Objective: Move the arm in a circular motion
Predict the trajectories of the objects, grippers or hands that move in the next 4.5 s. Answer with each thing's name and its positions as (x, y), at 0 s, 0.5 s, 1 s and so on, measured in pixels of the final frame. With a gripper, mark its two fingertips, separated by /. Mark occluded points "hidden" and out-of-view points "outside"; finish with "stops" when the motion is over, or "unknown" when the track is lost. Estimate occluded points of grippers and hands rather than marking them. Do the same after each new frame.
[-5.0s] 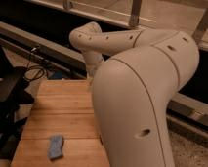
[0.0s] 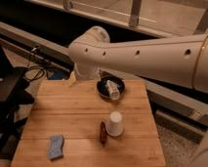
robot's right gripper: (74, 87)/(99, 80) (73, 89)/(99, 82) (88, 84)/(114, 81) (114, 77)/(139, 78) (123, 75)/(148, 76) (109, 77)/(133, 75) (99, 77)/(123, 74) (88, 78)/(111, 73) (85, 85)/(108, 79) (76, 92)/(101, 84)

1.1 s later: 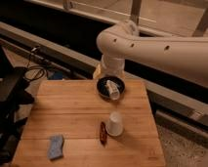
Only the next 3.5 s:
robot's right gripper: (94, 82)/(119, 81) (118, 76)/(143, 78) (121, 75)/(146, 76) (106, 77)/(130, 75) (96, 76)/(120, 73) (87, 79)/(111, 74) (83, 87)/(107, 80) (75, 93)/(99, 84)

